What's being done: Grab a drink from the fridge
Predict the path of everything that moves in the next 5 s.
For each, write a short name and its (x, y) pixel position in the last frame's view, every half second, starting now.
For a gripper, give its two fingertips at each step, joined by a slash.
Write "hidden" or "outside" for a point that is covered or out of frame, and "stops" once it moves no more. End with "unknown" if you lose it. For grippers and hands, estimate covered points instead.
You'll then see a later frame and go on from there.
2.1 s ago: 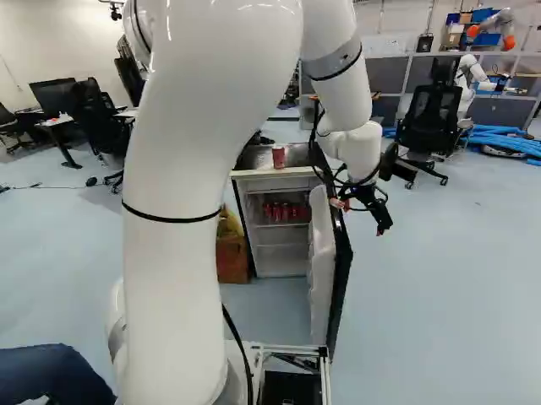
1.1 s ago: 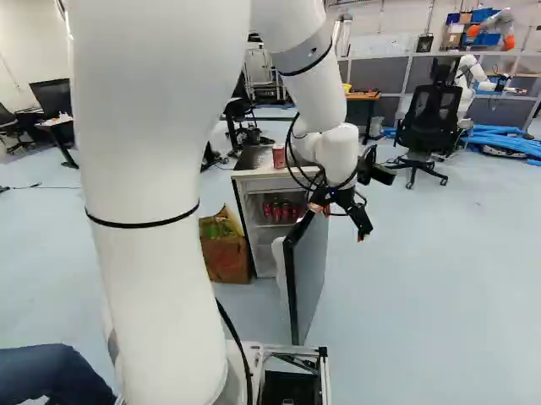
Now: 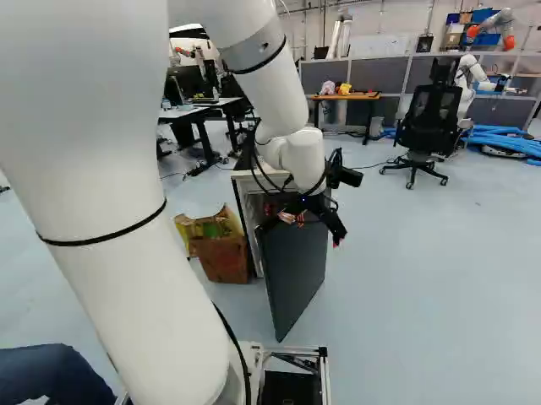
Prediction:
black mini fridge door: (294, 252) (290, 249) (287, 247) (285, 244) (283, 242) (282, 240) (282, 237) (281, 235) (281, 233) (282, 231) (282, 229)
robot gripper: (301, 225)/(336, 246) (288, 228)/(325, 246) (275, 230)/(313, 244) (268, 228)/(306, 238) (262, 225)/(301, 231) (260, 220)/(298, 222) (258, 212)/(295, 213) (257, 206)/(293, 205) (256, 201)/(290, 198) (255, 198)/(289, 194) (254, 194)/(287, 189)

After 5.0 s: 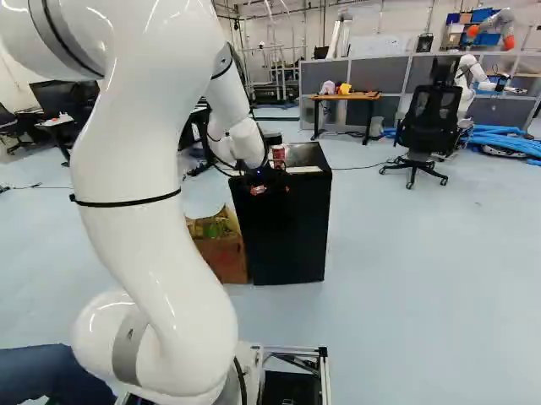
robot gripper: (254, 194)/(287, 189) (254, 191)/(287, 186) (254, 191)/(287, 186) (254, 192)/(286, 186) (252, 191)/(285, 186) (249, 191)/(284, 186) (247, 190)/(283, 186) (246, 178)/(283, 173) (249, 166)/(284, 162) (254, 165)/(287, 162) (258, 168)/(291, 165)

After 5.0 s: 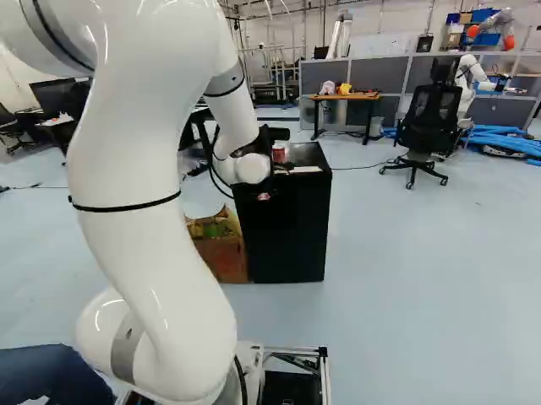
red soda can: (279, 157) (279, 157) (279, 157) (279, 157) hidden hidden hidden hidden (280, 153) (279, 146) (277, 145)
robot gripper: (258, 168)/(291, 165) (261, 167)/(293, 164) (264, 166)/(294, 163) (265, 163)/(296, 161) (267, 161)/(295, 159) (269, 159)/(293, 158) (270, 158)/(291, 157) (271, 156)/(289, 156) (272, 153)/(287, 153) (271, 147)/(286, 147) (270, 146)/(285, 146)

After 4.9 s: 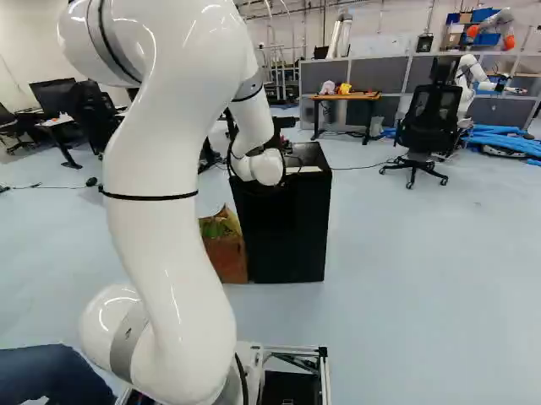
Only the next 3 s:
red soda can: (278, 145) (274, 146) (267, 152) (258, 164) (250, 177) (246, 188) (244, 193)
robot gripper: (270, 146)/(286, 146) (266, 147)/(282, 147) (259, 153)/(276, 153) (249, 165)/(267, 165) (241, 178)/(259, 178) (237, 189)/(255, 189) (235, 193)/(254, 193)

